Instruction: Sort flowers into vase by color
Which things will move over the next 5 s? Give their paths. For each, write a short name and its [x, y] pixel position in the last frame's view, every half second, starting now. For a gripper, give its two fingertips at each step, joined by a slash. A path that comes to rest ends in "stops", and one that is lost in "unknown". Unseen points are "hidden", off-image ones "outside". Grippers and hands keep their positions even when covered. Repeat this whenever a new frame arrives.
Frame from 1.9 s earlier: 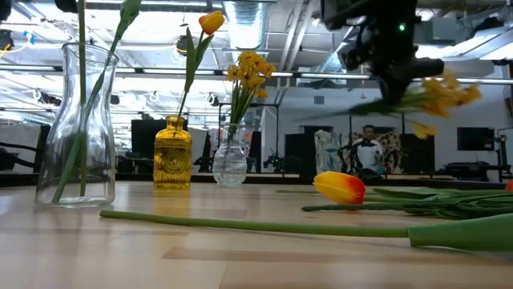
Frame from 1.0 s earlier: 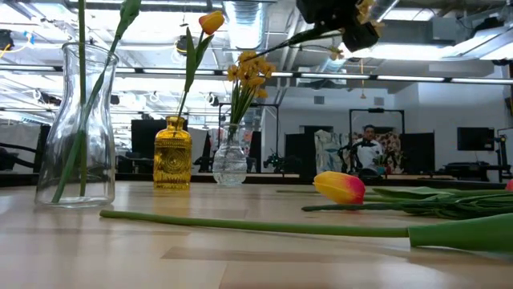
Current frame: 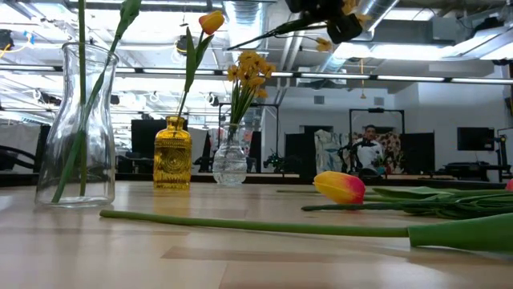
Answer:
yellow flower bunch: [311, 22] [299, 8] [297, 2] [297, 2] [298, 3] [299, 4] [300, 5] hidden hidden hidden hidden
robot's left gripper: outside outside outside [279, 3]/outside [276, 10]/outside [278, 4]/[279, 2] [278, 4]/[279, 2] [278, 4]/[279, 2] [279, 2]/[280, 0] outside outside
robot's right gripper: [304, 25]/[303, 22] [300, 8]/[299, 6] outside outside outside outside [298, 2]/outside [300, 8]/outside outside outside outside

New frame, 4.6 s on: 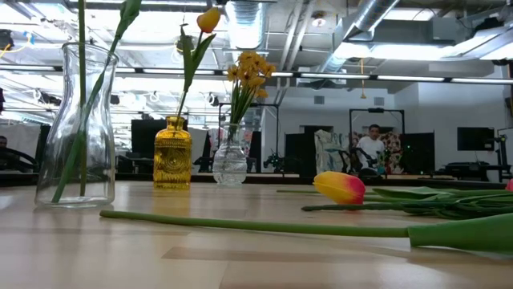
yellow flower bunch: hidden hidden hidden hidden [231, 7] [242, 19] [247, 22] [243, 10] [248, 4] [266, 2] [281, 2]
robot's left gripper: outside outside outside [207, 7]/[207, 6] [219, 34]/[219, 33] [235, 54]/[235, 54] [238, 43]/[238, 42] [241, 25]/[240, 24] outside outside outside
robot's right gripper: outside outside [389, 22]/[397, 20] [374, 35]/[383, 34] [360, 54]/[370, 51] [354, 63]/[364, 59] [300, 23]/[307, 27] [291, 8]/[296, 16] outside/[288, 7] outside outside

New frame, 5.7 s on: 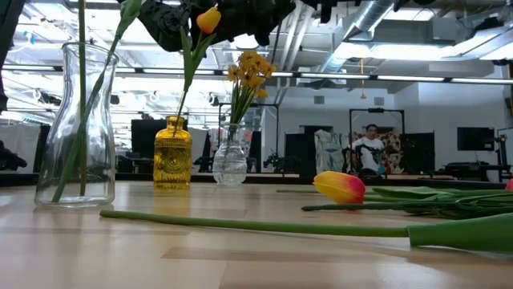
yellow flower bunch: [284, 3] [299, 8] [301, 14] [299, 17] [291, 23] [290, 24] [290, 24] [291, 24] [290, 25] [267, 14] [227, 6]
robot's left gripper: [293, 3]/outside [289, 12]/[287, 3] [294, 9]/outside [299, 2]/outside [300, 6]/outside [300, 9]/[300, 8] [300, 8]/[300, 8] [298, 10]/[298, 9] [298, 10]/[298, 9] outside outside
robot's right gripper: outside outside [291, 15]/[292, 17] [289, 19]/[290, 21] [280, 24]/[281, 25] [281, 23]/[281, 26] [280, 23]/[281, 25] [282, 25]/[283, 28] [282, 26]/[283, 30] [293, 8]/[297, 19] [316, 4]/[318, 14]

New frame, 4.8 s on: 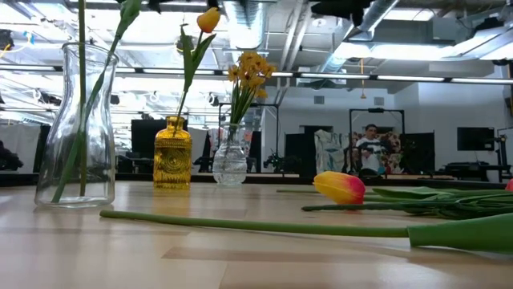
yellow flower bunch: [244, 3] [211, 12] [215, 34] [218, 39] [225, 48] [228, 53] [231, 55] [234, 57] [232, 64] [230, 75] [228, 82]
robot's left gripper: outside [226, 7]/[226, 7] [222, 35]/[222, 35] [224, 32]/[224, 31] [235, 51]/[235, 51] [235, 56]/[235, 55] [235, 65]/[236, 62] [235, 66]/[236, 62] [235, 72]/[236, 71] [234, 86]/[234, 85] [231, 95]/[232, 94]
robot's right gripper: outside/[310, 10] [322, 9]/[323, 19] [322, 14]/[324, 23] [313, 30]/[316, 39] [308, 41]/[311, 49] stops

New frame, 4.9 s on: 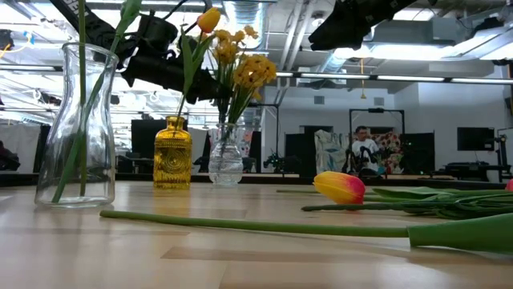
yellow flower bunch: [228, 82] [228, 84] [226, 84] [224, 84] [224, 85] [220, 94] [218, 98] stops
robot's left gripper: [232, 94]/[232, 94] [230, 96]/[233, 93] [223, 85]/[226, 79] [205, 67]/[207, 60] [184, 45]/[185, 36] [161, 54]/[159, 44] [152, 53]/[143, 36] [147, 40]/[132, 19] [148, 41]/[133, 21] stops
robot's right gripper: [308, 41]/[311, 49] [308, 41]/[311, 49] [308, 41]/[311, 49] [308, 41]/[311, 49] [308, 41]/[311, 49] [311, 39]/[313, 49] [329, 38]/[329, 53] [345, 61]/[346, 76] [364, 146]/[368, 151] [379, 195]/[382, 191] [380, 198]/[381, 197]

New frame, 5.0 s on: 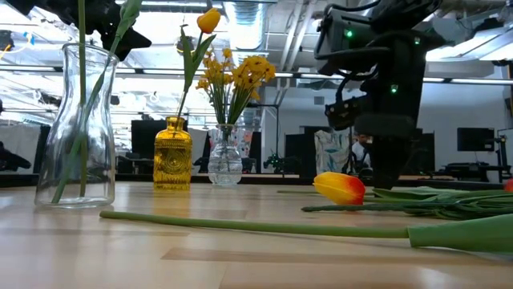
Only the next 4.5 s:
orange tulip: [417, 191] [413, 190] [378, 134] [331, 84] [320, 63] [308, 41] [301, 35] [294, 25] [285, 12] [281, 14]
robot's left gripper: [149, 43]/[135, 23] [149, 43]/[135, 23] [159, 24]/[146, 3] outside outside [254, 8]/outside [272, 28]/[273, 18] [269, 34]/[269, 24] [269, 33]/[269, 23] [272, 28]/[272, 18]
robot's right gripper: [380, 198]/[381, 197] [385, 195]/[385, 194] [355, 136]/[354, 135] [314, 81]/[313, 79] [302, 48]/[301, 46] [304, 39]/[302, 38] [301, 38]/[300, 36] [296, 30]/[294, 28] [290, 12]/[289, 10] [283, 17]/[282, 15]

